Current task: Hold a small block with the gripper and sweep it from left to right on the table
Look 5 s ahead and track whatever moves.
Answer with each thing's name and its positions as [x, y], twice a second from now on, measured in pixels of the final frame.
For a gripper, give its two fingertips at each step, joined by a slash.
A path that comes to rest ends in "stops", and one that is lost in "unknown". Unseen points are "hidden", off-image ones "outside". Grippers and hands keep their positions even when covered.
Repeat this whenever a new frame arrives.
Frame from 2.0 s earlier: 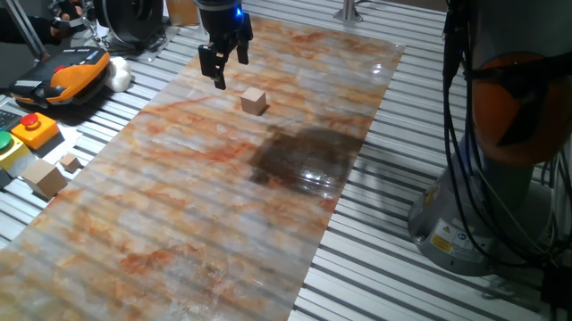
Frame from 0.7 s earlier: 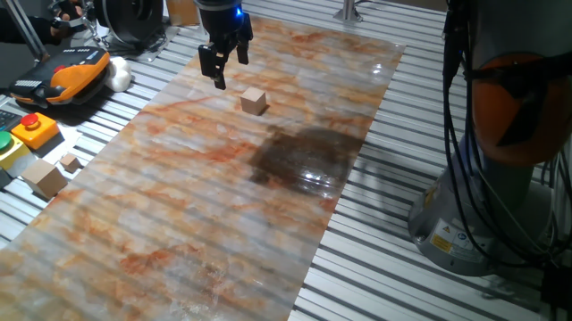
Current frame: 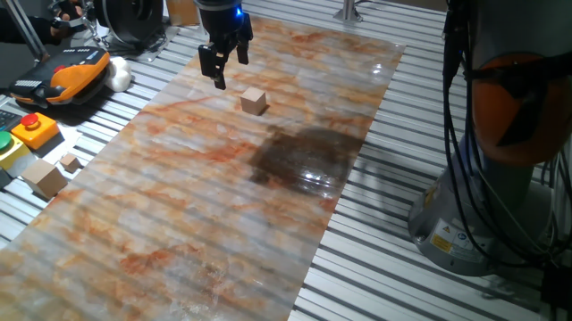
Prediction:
gripper: [222, 86]/[243, 63] [222, 86]/[243, 63] [225, 85]/[243, 71] [231, 82]/[238, 77] [234, 80]/[234, 80] stops

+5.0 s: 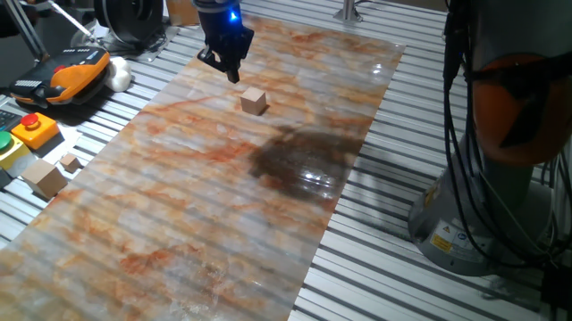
gripper: [234, 79]/[234, 79] [234, 80]/[234, 80] [234, 80]/[234, 80] [234, 79]/[234, 79] [237, 68]/[237, 68] [253, 58]/[253, 58] [268, 52]/[268, 52] [277, 41]/[277, 41] [278, 40]/[278, 40] [278, 40]/[278, 40] [273, 43]/[273, 43]

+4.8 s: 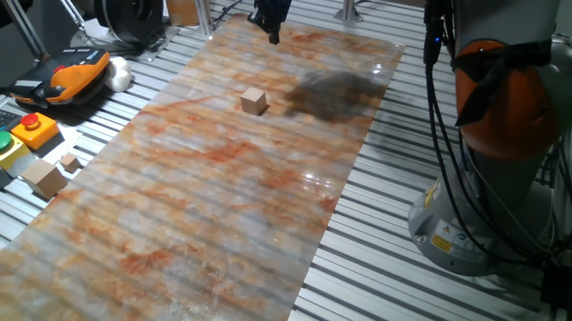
gripper: [275, 42]/[275, 42] [273, 44]/[273, 44] [273, 44]/[273, 44] [272, 45]/[272, 45] [272, 45]/[272, 45] [272, 45]/[272, 45] [272, 45]/[272, 45] [263, 58]/[268, 53] [252, 70]/[267, 60] [251, 78]/[262, 67] [250, 79]/[262, 69]

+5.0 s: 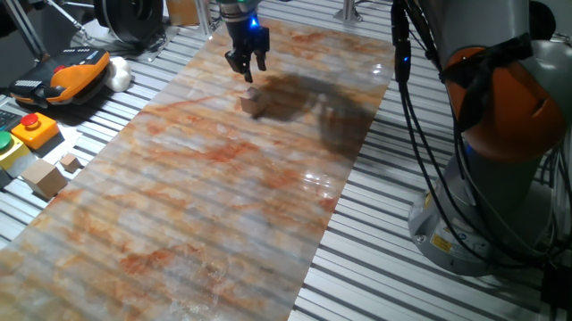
gripper: [250, 79]/[262, 69] [249, 86]/[260, 76] [248, 91]/[260, 81] [245, 92]/[262, 78] [245, 92]/[262, 78] [245, 92]/[262, 78] [244, 92]/[263, 78] [244, 92]/[263, 78] [244, 92]/[263, 78] [244, 93]/[262, 77] [244, 94]/[262, 73]

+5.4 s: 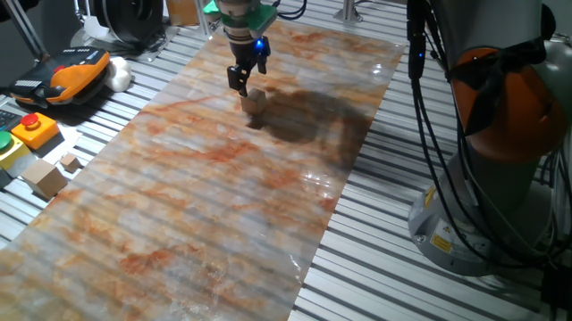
gripper: [244, 94]/[262, 73] [244, 94]/[262, 73] [242, 96]/[259, 76] [245, 98]/[258, 83] [245, 100]/[258, 85] [246, 100]/[256, 89] stops

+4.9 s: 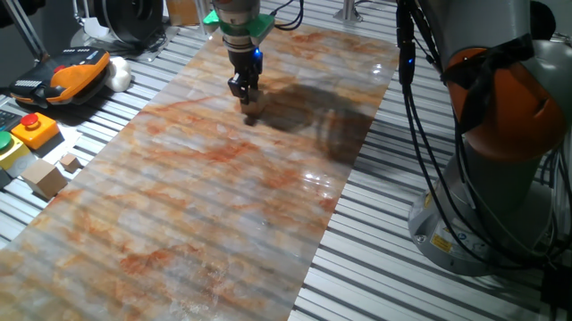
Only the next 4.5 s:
small wooden block: [252, 103] [250, 104] [248, 105] [247, 107] [246, 108] [244, 110] [242, 112] [241, 115] [239, 117] [238, 119]
gripper: [245, 102]/[253, 92] [243, 104]/[251, 93] [241, 104]/[249, 93] [239, 106]/[248, 95] [238, 107]/[247, 97] [237, 109]/[246, 99] [236, 111]/[245, 100] [234, 113]/[243, 103] [232, 116]/[242, 105] [231, 118]/[241, 108]

